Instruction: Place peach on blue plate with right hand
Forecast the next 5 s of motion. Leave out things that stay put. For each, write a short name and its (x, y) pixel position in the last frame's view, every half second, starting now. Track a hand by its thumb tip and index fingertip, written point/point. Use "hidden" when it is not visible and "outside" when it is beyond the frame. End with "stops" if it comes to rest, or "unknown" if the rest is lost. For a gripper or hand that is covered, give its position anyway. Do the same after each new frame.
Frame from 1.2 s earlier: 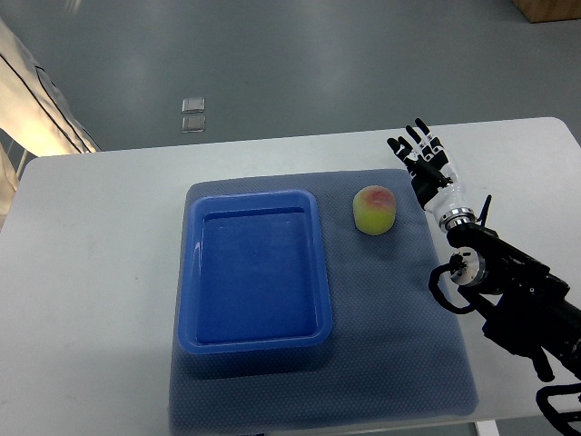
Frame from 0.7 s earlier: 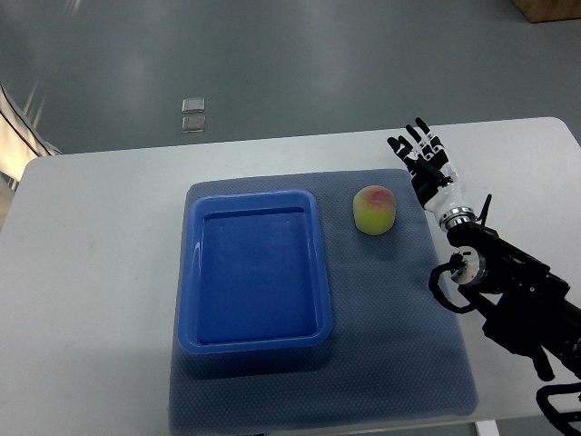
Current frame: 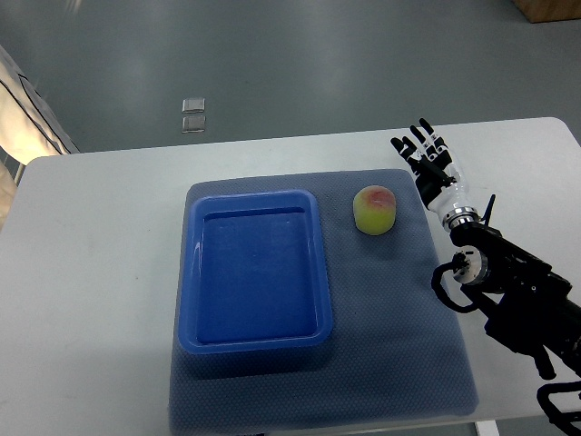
yellow-red peach: (374, 210) (374, 210) (374, 210) (374, 210) (374, 210) (374, 210) (374, 210) (374, 212) (362, 189) (278, 198) (250, 229)
right robot hand: (411, 161)/(393, 140) (418, 156)/(400, 136) (421, 143)/(407, 114) (394, 163)/(386, 102) (411, 209)/(359, 170) (395, 222)/(338, 191) (396, 231)/(341, 199) (392, 231)/(347, 206) (378, 208)/(335, 183) (296, 217)/(249, 191) (273, 245)/(220, 218)

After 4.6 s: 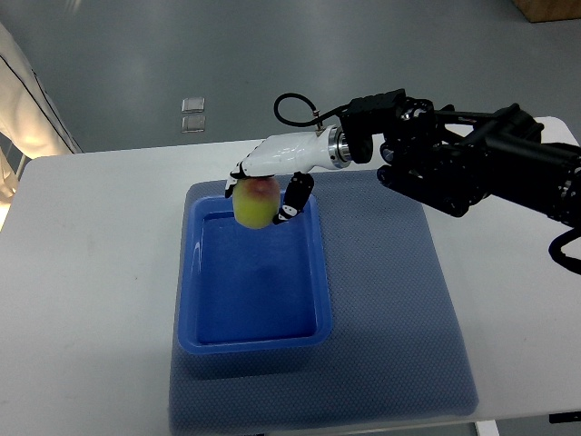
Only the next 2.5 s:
yellow-red peach: (256, 202) (249, 237) (243, 265) stops
right robot hand: (275, 221)/(227, 195) (273, 251)/(218, 224) (281, 265)/(223, 238) (328, 216)/(285, 195) (375, 167)/(348, 151) (403, 137)/(386, 125)

